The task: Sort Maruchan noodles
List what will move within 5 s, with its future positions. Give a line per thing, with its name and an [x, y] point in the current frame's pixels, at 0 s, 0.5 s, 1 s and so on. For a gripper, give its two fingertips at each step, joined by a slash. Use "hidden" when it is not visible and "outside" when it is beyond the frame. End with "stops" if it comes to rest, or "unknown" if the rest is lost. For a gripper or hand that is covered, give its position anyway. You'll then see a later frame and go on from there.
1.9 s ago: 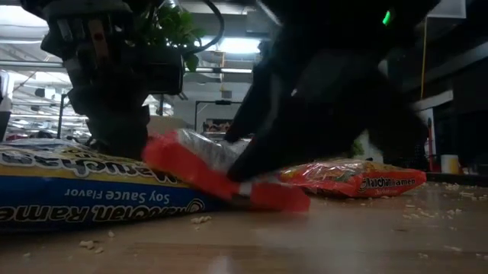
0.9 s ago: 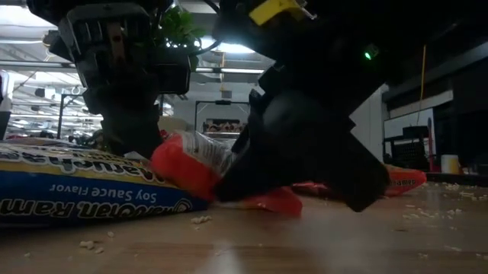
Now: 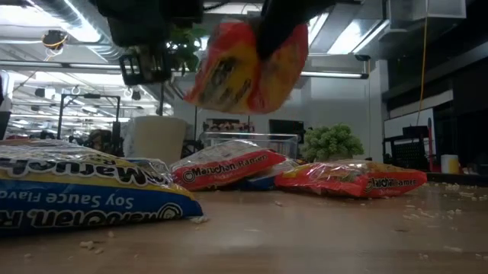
orange ramen packet: [249, 67] [250, 64] [260, 98] [266, 122] [270, 140] [271, 150] [271, 150] [271, 150] [271, 150] hidden hidden
orange chicken ramen packet: [227, 165] [227, 165] [227, 165] [227, 165] [227, 165] [228, 165] [229, 164] [231, 164] [232, 164] [229, 165] [233, 148]
robot's left gripper: [164, 29]/[164, 29] outside [168, 5]/[168, 5] [174, 19]/[174, 19] [175, 21]/[175, 21] [182, 89]/[182, 89] [170, 142]/[170, 142] [169, 178]/[169, 178] [170, 188]/[170, 188] [170, 188]/[170, 188] [168, 185]/[168, 185]
robot's right gripper: [256, 60]/[256, 60] [256, 56]/[256, 56] [259, 90]/[259, 90] [267, 127]/[267, 127] [269, 122]/[267, 118] [265, 85]/[268, 88] [239, 107]/[258, 118] [241, 115]/[263, 126] [237, 145]/[262, 151] [236, 162]/[253, 166] [235, 148]/[236, 149]

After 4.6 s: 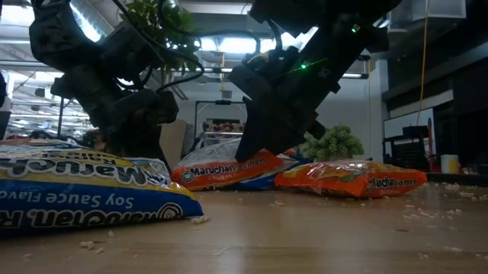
orange chicken ramen packet: [228, 165] [234, 143] [241, 122] [247, 100] [241, 118] [232, 130] [234, 144] [234, 146] stops
robot's left gripper: [170, 188]/[170, 188] [169, 177]/[169, 177] [181, 128]/[181, 128] [182, 115]/[182, 115] [184, 116]/[184, 116] [184, 117]/[184, 117] [184, 117]/[184, 117] [185, 117]/[185, 117] [185, 117]/[185, 117] [201, 85]/[201, 85] [259, 50]/[259, 50]
robot's right gripper: [238, 161]/[250, 164] [236, 141]/[238, 142] [247, 91]/[248, 91] [259, 91]/[259, 90] [249, 109]/[249, 109] [243, 120]/[242, 120] [250, 129]/[245, 123] [240, 126]/[239, 124] [242, 141]/[241, 141] [279, 81]/[278, 82] [333, 92]/[329, 104]

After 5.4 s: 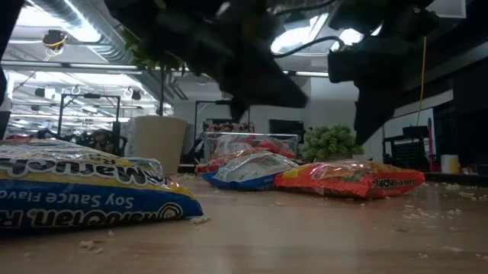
orange ramen packet: [351, 179] [351, 179] [353, 178] [355, 177] [357, 177] [347, 173] [331, 168] [333, 174] [338, 178] [340, 178] [335, 177]
blue soy sauce ramen packet: [252, 171] [251, 173] [251, 173] [251, 173] [250, 173] [245, 172] [236, 171] stops
robot's left gripper: [309, 102]/[309, 102] [315, 169]/[315, 169] [307, 190]/[307, 190] [303, 199]/[303, 199] [302, 200]/[302, 200] [293, 167]/[293, 167] [273, 55]/[273, 55] [291, 68]/[291, 68] [313, 168]/[313, 168] [307, 194]/[307, 194] [299, 203]/[299, 203]
robot's right gripper: [354, 132]/[357, 144] [360, 137]/[365, 146] [351, 157]/[363, 167] [355, 170]/[367, 182] [356, 173]/[362, 181] [346, 166]/[346, 166] [298, 118]/[298, 118] [359, 142]/[361, 146] [361, 148]/[369, 154] [358, 157]/[365, 168] [348, 168]/[355, 184]

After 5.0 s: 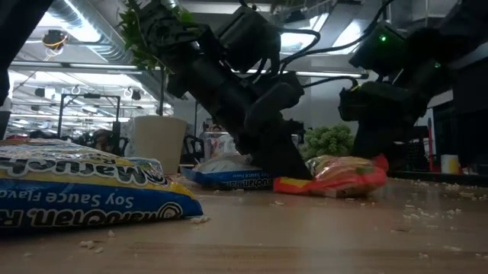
orange ramen packet: [335, 177] [337, 175] [306, 147] [275, 118] [262, 113] [261, 124] [263, 132] [266, 136] [266, 139] stops
robot's left gripper: [299, 203]/[299, 203] [300, 203]/[300, 203] [296, 161]/[296, 161] [261, 53]/[261, 53] [224, 16]/[224, 16] [220, 24]/[220, 24] [220, 24]/[220, 24] [220, 25]/[220, 25] [216, 36]/[216, 36] [226, 64]/[227, 63] [221, 126]/[226, 123]
robot's right gripper: [348, 168]/[355, 184] [349, 172]/[351, 187] [345, 173]/[345, 174] [289, 112]/[290, 112] [275, 70]/[275, 70] [266, 96]/[266, 96] [276, 126]/[279, 127] [275, 102]/[279, 104] [268, 134]/[268, 134] [264, 76]/[264, 76] [289, 93]/[290, 98]

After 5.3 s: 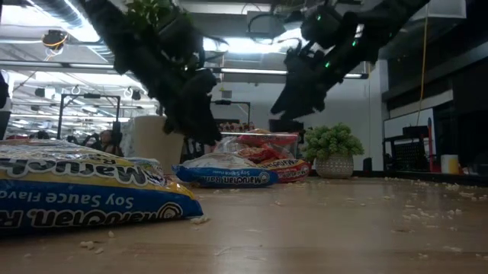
red ramen packet: [239, 162] [239, 162] [239, 161] [239, 161] [185, 106] [131, 51] [83, 17] [43, 13] [11, 8] [0, 2] hidden
robot's left gripper: [216, 145]/[222, 140] [217, 170]/[224, 166] [218, 176]/[224, 172] [218, 174]/[224, 170] [207, 114]/[212, 105] outside outside outside outside outside outside
robot's right gripper: [270, 113]/[278, 121] [251, 140]/[263, 148] [242, 157]/[256, 167] [239, 155]/[244, 160] [236, 133]/[239, 138] [182, 55]/[186, 63] outside outside outside outside outside

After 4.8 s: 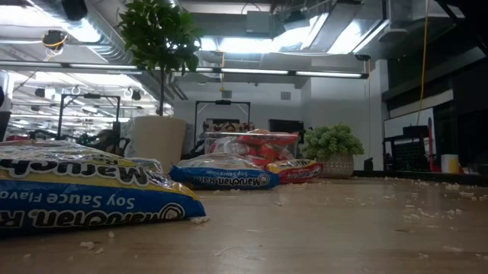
blue soy sauce ramen packet: [224, 172] [224, 172] [224, 172] [224, 172] [224, 172] [215, 171] [212, 171] stops
red ramen packet: [284, 171] [284, 171] [284, 171] [284, 171] [284, 171] [271, 170] [266, 169] [265, 169] [262, 168] [259, 167] [254, 165]
robot's left gripper: outside [100, 14]/outside [131, 29]/[132, 12] [195, 59]/[198, 46] [217, 112]/[221, 103] [217, 124]/[221, 116] [228, 157]/[233, 151] [220, 185]/[226, 181] [215, 189]/[220, 184] [214, 189]/[220, 185] [209, 142]/[215, 134]
robot's right gripper: outside outside [267, 86]/[261, 83] [300, 135]/[303, 134] [280, 162]/[287, 162] [235, 137]/[240, 145] [271, 132]/[279, 136] [281, 154]/[295, 159] [270, 164]/[291, 176] [251, 165]/[266, 179] [244, 154]/[249, 160]

